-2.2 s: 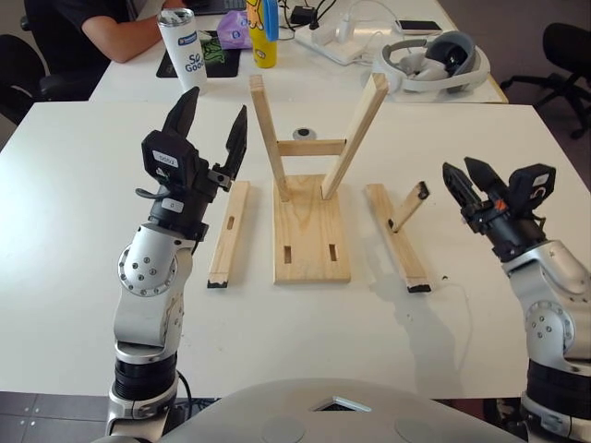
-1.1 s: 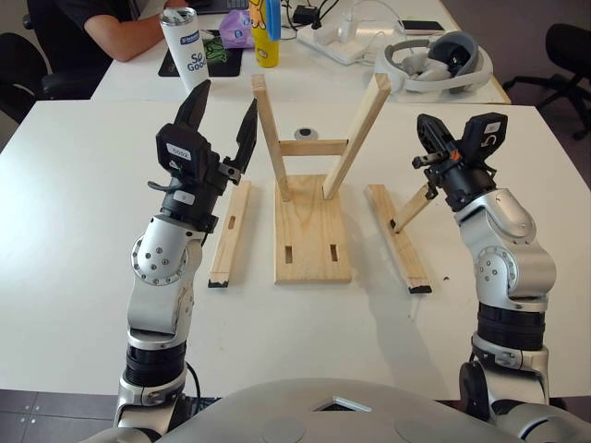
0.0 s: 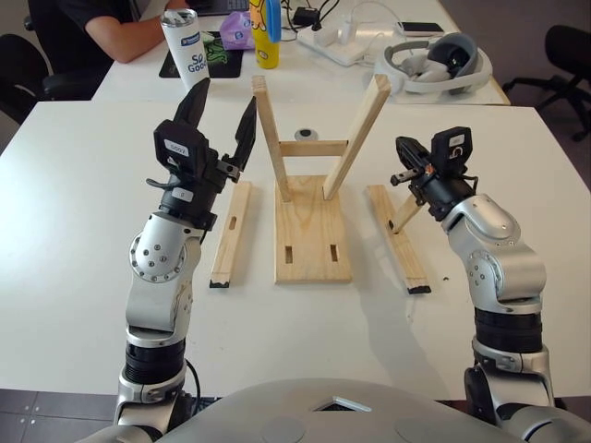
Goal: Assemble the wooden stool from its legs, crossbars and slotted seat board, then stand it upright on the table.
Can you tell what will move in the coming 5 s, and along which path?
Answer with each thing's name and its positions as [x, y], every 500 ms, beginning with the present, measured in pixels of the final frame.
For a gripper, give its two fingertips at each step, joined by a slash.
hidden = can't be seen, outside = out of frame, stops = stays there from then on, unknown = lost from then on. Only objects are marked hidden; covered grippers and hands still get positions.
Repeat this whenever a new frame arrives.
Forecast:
T-shaped wooden leg with crossbar: [401, 230] [401, 230] [401, 230] [400, 230] [401, 231] [404, 232] [403, 231] [402, 231] [401, 231] [404, 228] [416, 221]
left gripper: [208, 78]/[255, 97] [208, 78]/[255, 96] [206, 79]/[253, 97] [210, 76]/[256, 95] [208, 77]/[255, 96] [201, 84]/[248, 101] [187, 97]/[236, 112] [184, 102]/[233, 116] [196, 93]/[244, 112] [202, 92]/[249, 112] [202, 96]/[249, 115]
right gripper: [398, 138]/[404, 139] [413, 122]/[419, 124] [445, 39]/[453, 39] [413, 121]/[420, 122] [430, 145]/[438, 145] [473, 153]/[482, 150] [438, 204]/[459, 194] [400, 250]/[432, 235] [389, 263]/[425, 251] [393, 260]/[423, 254] [409, 249]/[431, 246]

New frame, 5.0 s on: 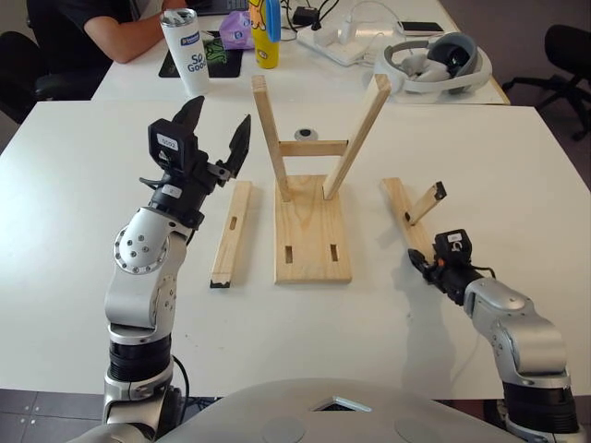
T-shaped wooden leg with crossbar: [416, 221] [407, 148] [399, 75] [407, 114] [419, 181] [424, 223] [419, 225] [413, 228] stops
left gripper: [202, 96]/[249, 115] [219, 73]/[258, 80] [235, 51]/[266, 44] [239, 61]/[266, 57] [240, 79]/[263, 81] [243, 93]/[266, 98] [251, 98]/[278, 102] [259, 104]/[291, 107] [261, 108]/[293, 111] [258, 111]/[289, 114] [255, 115]/[286, 118]
right gripper: [409, 249]/[431, 246] [401, 191]/[420, 182] [392, 133]/[409, 117] [404, 164]/[420, 147] [421, 217]/[436, 201] [427, 248]/[444, 233] [416, 245]/[438, 234] [405, 242]/[433, 234] [403, 229]/[428, 224] [407, 209]/[424, 206] [413, 193]/[425, 191]

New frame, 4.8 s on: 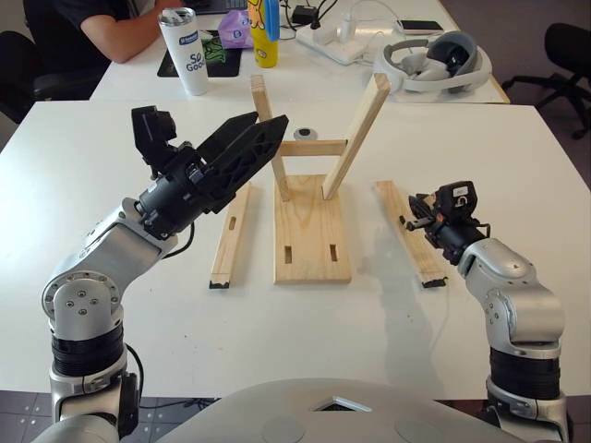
T-shaped wooden leg with crossbar: [412, 228] [417, 223] [419, 221] [424, 221] stops
left gripper: [257, 113]/[286, 116] [253, 118]/[286, 122] [242, 133]/[273, 137] [234, 142]/[263, 148] [247, 122]/[282, 121] [249, 122]/[284, 123] [249, 122]/[284, 124] [250, 122]/[285, 123] [251, 121]/[286, 122] [250, 127]/[283, 129] [248, 135]/[280, 138]
right gripper: [410, 197]/[421, 195] [419, 188]/[430, 186] [419, 185]/[430, 183] [423, 185]/[433, 183] [431, 185]/[440, 182] [432, 185]/[442, 183] [429, 188]/[440, 186] [424, 192]/[437, 190] [420, 196]/[434, 195] [425, 170]/[445, 166] [432, 136]/[461, 129]

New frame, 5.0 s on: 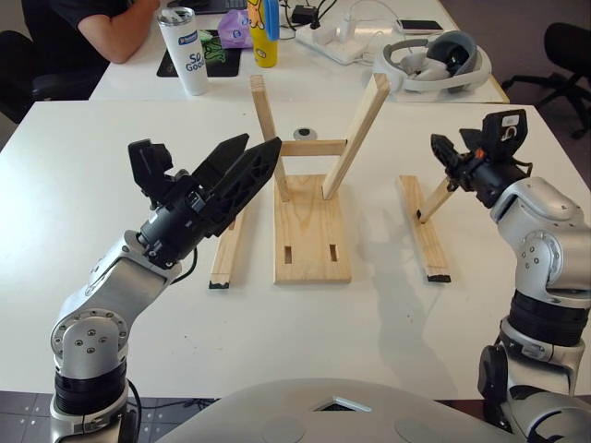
left gripper: [248, 135]/[280, 138] [257, 131]/[290, 136] [261, 131]/[294, 137] [266, 132]/[297, 138] [266, 129]/[298, 133] [263, 129]/[296, 134] [269, 128]/[303, 133] [272, 130]/[305, 136] [244, 139]/[280, 140] [243, 139]/[280, 140] [251, 137]/[286, 138]
right gripper: [432, 136]/[461, 129] [446, 108]/[459, 107] [473, 60]/[482, 61] [463, 90]/[470, 90] [450, 121]/[457, 122] [491, 73]/[499, 73] [459, 111]/[467, 111] [524, 100]/[532, 99] [484, 174]/[496, 168] [450, 211]/[470, 204] [428, 232]/[456, 226]

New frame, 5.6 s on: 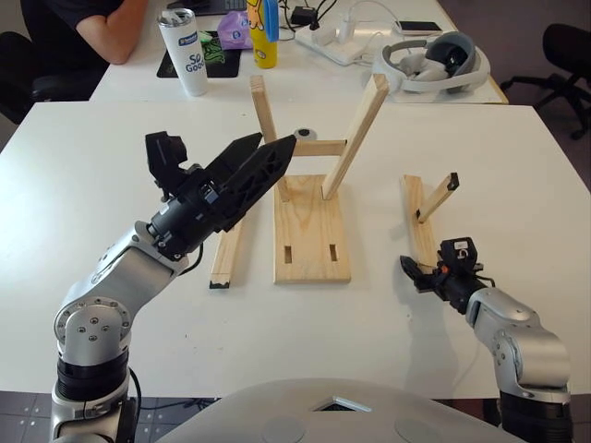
T-shaped wooden leg with crossbar: [427, 220] [426, 217] [421, 156] [415, 80] [404, 26] [369, 66] [351, 94] [346, 111] [344, 116] [333, 119] [297, 126]
left gripper: [260, 134]/[295, 136] [255, 133]/[291, 137] [248, 122]/[284, 125] [241, 107]/[275, 110] [237, 95]/[268, 95] [244, 88]/[270, 79] [250, 92]/[272, 83] [256, 105]/[277, 99] [262, 113]/[280, 108] [257, 114]/[275, 110] [230, 114]/[247, 116]
right gripper: [401, 257]/[439, 251] [406, 248]/[435, 244] [408, 185]/[434, 177] [408, 107]/[433, 95] [406, 59]/[428, 42] [394, 126]/[404, 103] [384, 168]/[388, 140] [380, 184]/[381, 154] [383, 187]/[379, 160] [399, 191]/[391, 165] [394, 220]/[394, 195]

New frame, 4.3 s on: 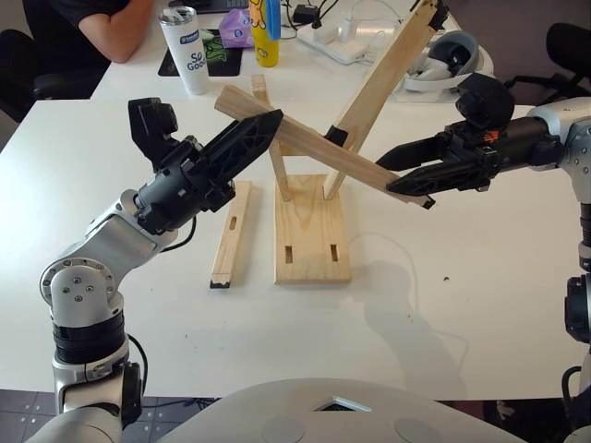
T-shaped wooden leg with crossbar: [343, 118] [319, 120] [265, 134] [270, 138] [262, 146] [267, 169] [270, 179] [274, 186] [278, 190] [281, 186] [280, 175]
wooden stool seat with two legs: [315, 189] [315, 189] [315, 189] [315, 189] [313, 176] [311, 170] stops
left gripper: [263, 115]/[282, 111] [247, 112]/[265, 110] [204, 118]/[221, 125] [212, 122]/[228, 130] [217, 127]/[233, 140] [233, 150]/[250, 168] [237, 158]/[254, 179] [241, 165]/[257, 187] [245, 169]/[260, 192] [248, 167]/[263, 190] [248, 156]/[264, 179]
right gripper: [386, 187]/[376, 162] [418, 197]/[415, 170] [356, 255]/[362, 234] [320, 289]/[325, 286] [332, 268]/[337, 265] [336, 257]/[341, 254] [337, 257]/[341, 254] [337, 257]/[342, 254] [337, 257]/[341, 254] [335, 254]/[340, 252] [334, 234]/[338, 233]

